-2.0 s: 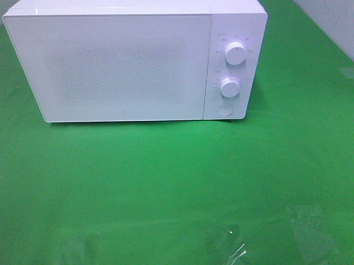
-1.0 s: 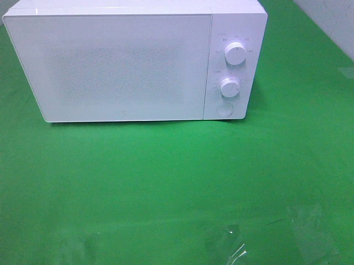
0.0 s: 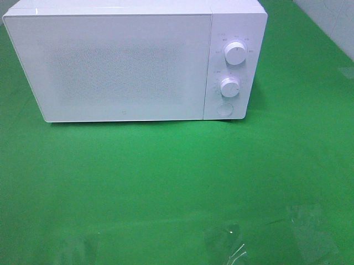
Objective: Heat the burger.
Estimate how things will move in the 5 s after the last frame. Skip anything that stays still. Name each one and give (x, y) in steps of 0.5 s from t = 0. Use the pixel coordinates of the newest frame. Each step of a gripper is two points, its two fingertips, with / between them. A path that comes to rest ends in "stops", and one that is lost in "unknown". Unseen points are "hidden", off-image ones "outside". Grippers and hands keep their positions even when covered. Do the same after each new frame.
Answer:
black robot gripper: outside outside outside outside outside (256, 113)/(261, 113) (247, 111)/(252, 113) (237, 110)/(240, 113) (232, 111)/(234, 115) (229, 114)/(229, 118) (227, 113)/(227, 117)

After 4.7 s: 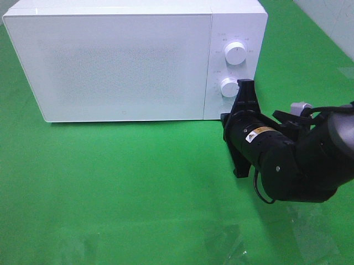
white microwave door: (113, 68) (113, 68) (113, 68) (113, 68) (113, 69) (109, 79) (86, 104) (74, 116) (69, 120) stops
black robot gripper: (227, 115)/(227, 119) (227, 112)/(227, 116) (226, 109)/(226, 113) (225, 107)/(225, 111) (224, 107)/(224, 111) (223, 106)/(223, 110) (223, 106)/(223, 110) (221, 107)/(221, 111) (216, 110)/(216, 113) (218, 126)/(219, 130) (223, 151)/(226, 155)

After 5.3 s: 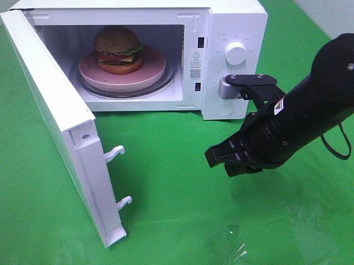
black robot gripper: (227, 167)/(230, 170) (227, 159)/(225, 169) (226, 119)/(232, 150) (207, 108)/(220, 151) (183, 92)/(196, 131) (161, 80)/(174, 114) (148, 77)/(159, 110) (135, 75)/(144, 105) (127, 77)/(134, 99) (125, 80)/(129, 95) (123, 84)/(124, 92)

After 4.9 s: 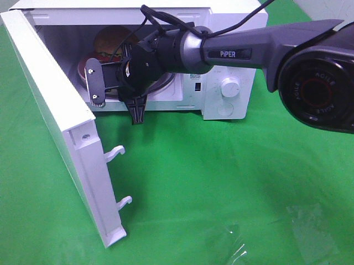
pink plate: (122, 70) (122, 72) (123, 74) (119, 70) (126, 81) (135, 87) (149, 94) (169, 99) (191, 104) (218, 113) (261, 119)
burger: (118, 51) (118, 52) (118, 54) (115, 50) (119, 60) (126, 65) (138, 70) (156, 72) (178, 76) (205, 81) (249, 84)
black robot gripper: (123, 84)/(124, 92) (122, 86)/(123, 93) (123, 89)/(124, 96) (126, 86)/(127, 93) (137, 98)/(138, 105) (149, 106)/(151, 113) (166, 114)/(168, 122) (190, 121)/(192, 129) (213, 130)/(215, 140) (234, 147)/(237, 160) (271, 157)/(275, 173)

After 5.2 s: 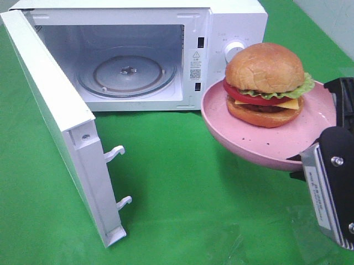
pink plate: (278, 121) (335, 125) (353, 110) (353, 123) hidden hidden hidden hidden (353, 184) stops
burger: (265, 85) (329, 95) (353, 86) hidden hidden hidden hidden hidden hidden hidden hidden
black robot gripper: (287, 159)/(290, 175) (347, 159)/(350, 173) outside outside outside outside (344, 185)/(340, 202) (347, 182)/(332, 205) (350, 179)/(321, 206) (352, 178)/(316, 194) (353, 185)/(342, 193)

